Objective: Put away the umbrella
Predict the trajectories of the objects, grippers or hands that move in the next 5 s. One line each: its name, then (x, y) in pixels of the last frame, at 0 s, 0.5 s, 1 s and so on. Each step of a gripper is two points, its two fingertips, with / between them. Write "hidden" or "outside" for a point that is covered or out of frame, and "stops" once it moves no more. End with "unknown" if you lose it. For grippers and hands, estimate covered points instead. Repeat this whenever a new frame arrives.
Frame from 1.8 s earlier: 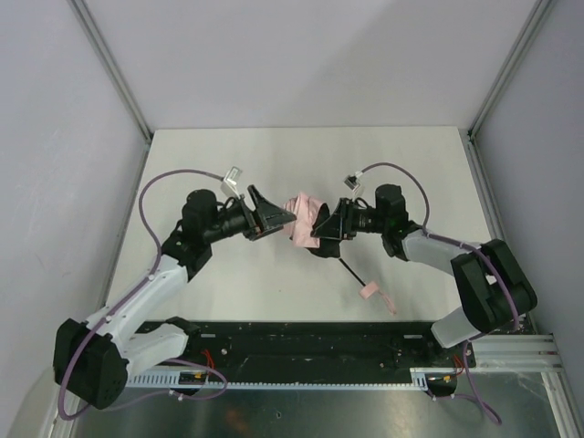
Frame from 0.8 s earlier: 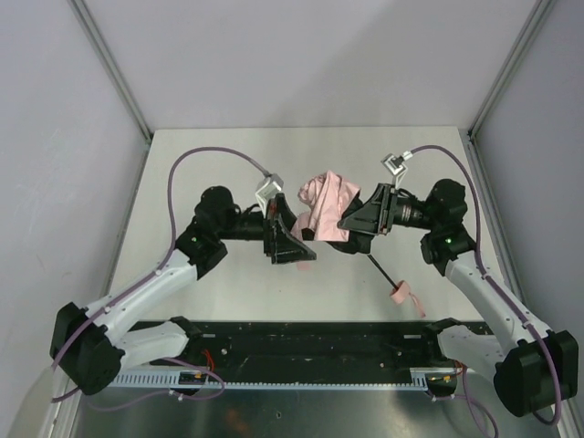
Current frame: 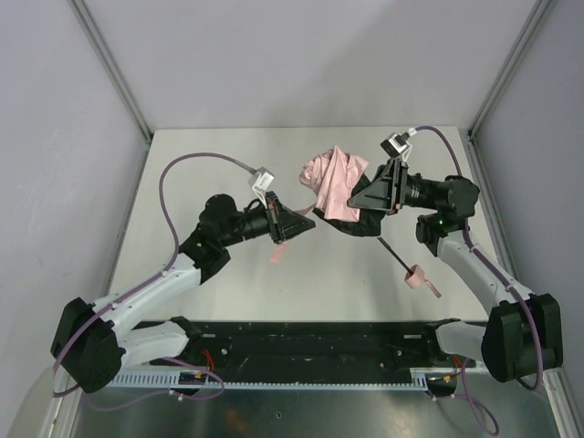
pink and black folding umbrella: (355, 208) (354, 200) (358, 182) (404, 178) (341, 229) (314, 242) (302, 243) (304, 249) (306, 250) (307, 254) (306, 256)
robot's left gripper: (314, 222)/(314, 222) (289, 224)/(289, 224) (268, 202)/(282, 220) (263, 210)/(278, 222) (249, 251)/(263, 246) (246, 277)/(261, 260) (257, 264)/(268, 238) (268, 248)/(275, 221) (271, 247)/(281, 226) (278, 238)/(282, 232) (279, 240)/(283, 233)
robot's right gripper: (348, 201)/(345, 202) (349, 195)/(346, 195) (346, 172)/(348, 172) (398, 161)/(408, 159) (319, 233)/(323, 225) (300, 244)/(303, 237) (288, 245)/(292, 239) (288, 251)/(290, 247) (290, 254)/(292, 251) (292, 252)/(295, 249) (289, 260)/(308, 240)

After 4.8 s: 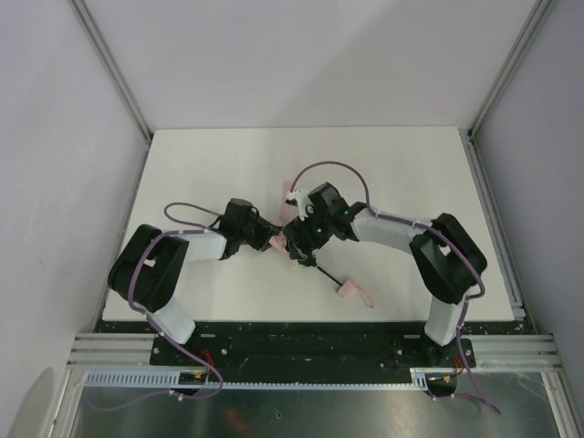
pink and black folding umbrella: (307, 255) (306, 257) (305, 258) (309, 259) (313, 259) (316, 257) (313, 256) (304, 262) (302, 266) (301, 267) (298, 270)
robot's left gripper: (279, 239)/(283, 232) (278, 243)/(283, 236) (264, 245)/(280, 225) (244, 242)/(257, 222) (274, 258)/(286, 234) (280, 261)/(290, 235) (271, 252)/(281, 228) (254, 245)/(266, 232) (265, 264)/(285, 258) (265, 270)/(282, 269) (270, 293)/(270, 293)
robot's right gripper: (291, 256)/(310, 240) (288, 253)/(300, 240) (288, 251)/(294, 245) (296, 258)/(301, 251) (304, 256)/(308, 250) (307, 250)/(312, 243) (305, 249)/(308, 245) (296, 258)/(300, 252) (293, 266)/(304, 253) (293, 266)/(303, 255) (287, 270)/(297, 256)

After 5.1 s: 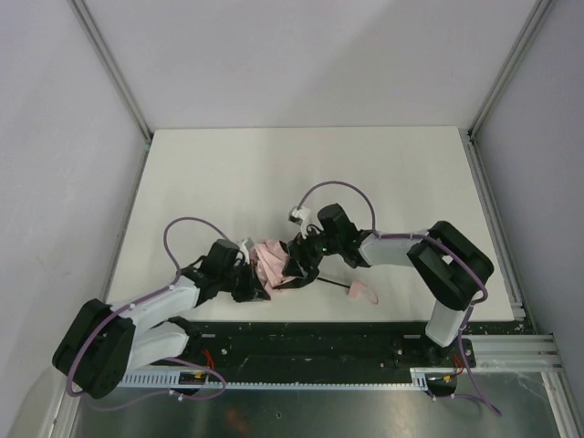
pink and black folding umbrella: (296, 272) (290, 273) (294, 266) (297, 262) (298, 254) (298, 249) (302, 245) (306, 240) (302, 232) (300, 235) (308, 245)
robot's left gripper: (269, 298)/(269, 298) (265, 301)/(265, 301) (253, 289)/(272, 281) (260, 258)/(281, 246) (269, 252)/(289, 238) (281, 239)/(296, 225) (288, 227)/(292, 225) (295, 211)/(295, 211) (291, 206)/(291, 206) (287, 209)/(287, 209) (290, 230)/(299, 221)
robot's right gripper: (283, 272)/(294, 256) (271, 278)/(278, 263) (277, 268)/(283, 260) (293, 262)/(299, 258) (291, 247)/(296, 243) (290, 247)/(293, 243) (289, 248)/(293, 244) (289, 248)/(310, 234) (281, 239)/(304, 222) (283, 234)/(290, 227) (297, 245)/(302, 241)

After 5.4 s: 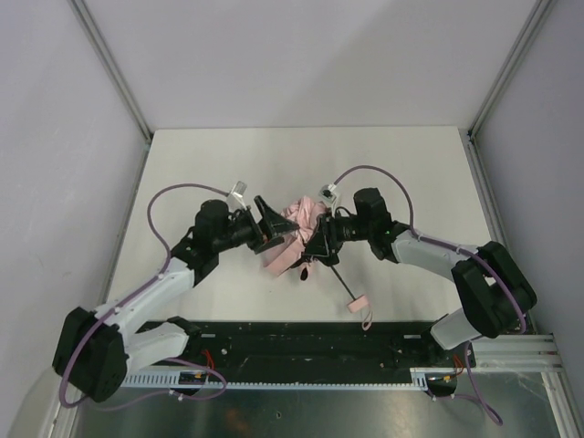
pink and black folding umbrella: (313, 248) (311, 255) (314, 247) (309, 227) (306, 250) (304, 254) (301, 260) (299, 266) (298, 265) (300, 264) (335, 228)
robot's left gripper: (284, 239)/(299, 226) (297, 237)/(313, 225) (310, 222)/(310, 222) (299, 214)/(299, 215) (296, 252)/(296, 253) (293, 259)/(293, 260) (292, 260)/(292, 261) (290, 268)/(290, 268) (292, 262)/(292, 263) (293, 254)/(293, 254) (259, 200)/(261, 227)
robot's right gripper: (301, 250)/(305, 246) (298, 262)/(302, 256) (302, 264)/(316, 249) (333, 252)/(340, 233) (343, 227)/(344, 211) (347, 249)/(349, 229) (313, 254)/(313, 242) (313, 292)/(299, 264) (298, 293)/(283, 269) (295, 285)/(290, 277) (325, 235)/(326, 229)

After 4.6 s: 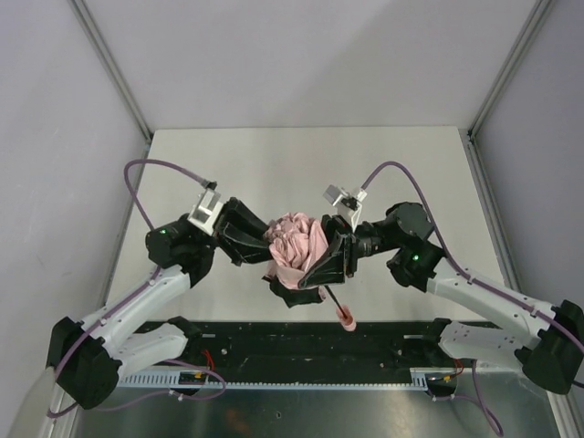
pink and black folding umbrella: (302, 264) (342, 221) (361, 203) (330, 236) (326, 237) (322, 242) (321, 243) (319, 247) (317, 248) stops
robot's left gripper: (293, 242)/(289, 251) (252, 196)/(257, 216) (242, 211)/(253, 204) (251, 257)/(257, 236) (250, 269)/(251, 247) (276, 259)/(284, 232) (284, 248)/(292, 228) (286, 239)/(290, 233) (283, 244)/(287, 237) (281, 250)/(286, 242) (280, 251)/(284, 243)
robot's right gripper: (297, 280)/(292, 271) (331, 218)/(335, 214) (339, 199)/(346, 194) (312, 245)/(316, 238) (304, 250)/(310, 243) (299, 253)/(304, 246) (297, 254)/(302, 247) (297, 256)/(302, 248) (293, 270)/(309, 246) (289, 263)/(299, 244) (290, 254)/(292, 251)

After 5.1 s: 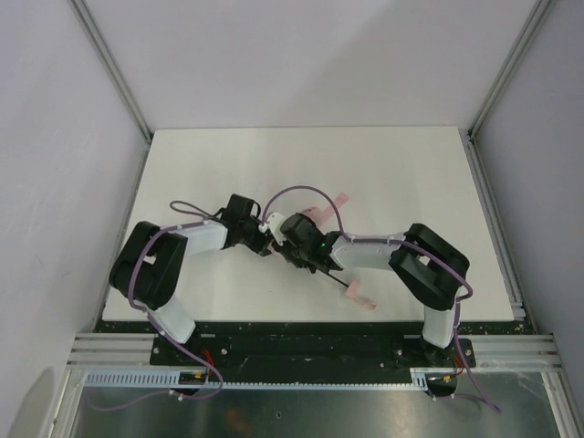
pink and black folding umbrella: (315, 252) (299, 260) (294, 263) (297, 269) (298, 269) (299, 269) (301, 266) (302, 263) (303, 257) (305, 256) (307, 262)
robot's left gripper: (280, 250)/(285, 242) (252, 254)/(266, 230) (255, 266)/(270, 241) (271, 263)/(281, 244) (276, 256)/(281, 249) (277, 256)/(282, 249) (277, 256)/(282, 249) (270, 257)/(283, 242) (245, 242)/(264, 221) (270, 254)/(287, 232) (279, 252)/(286, 240)
robot's right gripper: (289, 258)/(292, 252) (277, 263)/(282, 259) (276, 265)/(279, 263) (280, 268)/(283, 268) (282, 267)/(286, 266) (274, 260)/(294, 239) (278, 263)/(293, 245) (282, 256)/(287, 250) (278, 250)/(284, 247) (281, 253)/(285, 252) (282, 254)/(285, 253)

